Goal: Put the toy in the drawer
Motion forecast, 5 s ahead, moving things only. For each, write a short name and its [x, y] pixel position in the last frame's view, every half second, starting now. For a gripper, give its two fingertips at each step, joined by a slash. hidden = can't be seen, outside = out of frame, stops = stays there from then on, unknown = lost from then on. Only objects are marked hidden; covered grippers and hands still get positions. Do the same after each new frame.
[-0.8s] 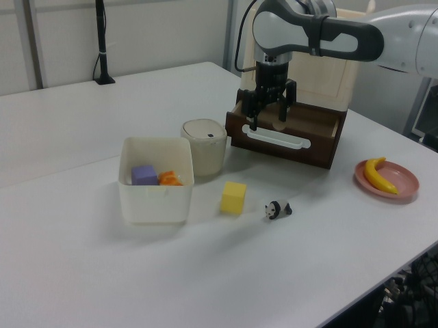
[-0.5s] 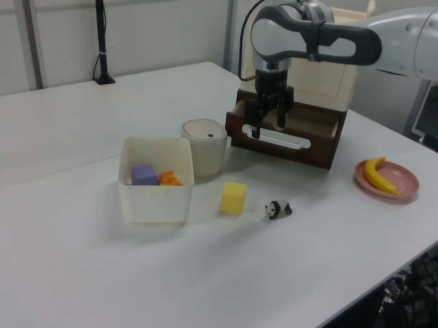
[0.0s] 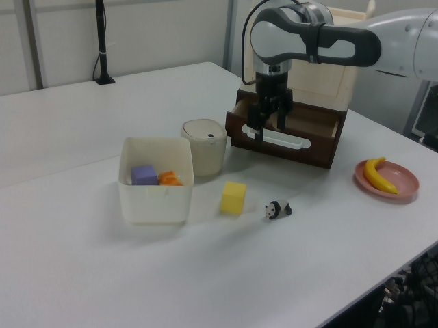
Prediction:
panda toy: [279, 209] [279, 209] [279, 209] [279, 209] [280, 210] [283, 200] [277, 157] [276, 115] [280, 114] [277, 123] [274, 126]
gripper: [281, 130]/[260, 141] [283, 144]/[276, 157] [275, 168]/[274, 184] [273, 185]/[274, 203] [270, 198]/[274, 215] [269, 206]/[271, 212] [258, 150]/[259, 156] [265, 103]/[263, 109] [275, 101]/[272, 107] [276, 109]/[269, 121] [276, 90]/[259, 106]

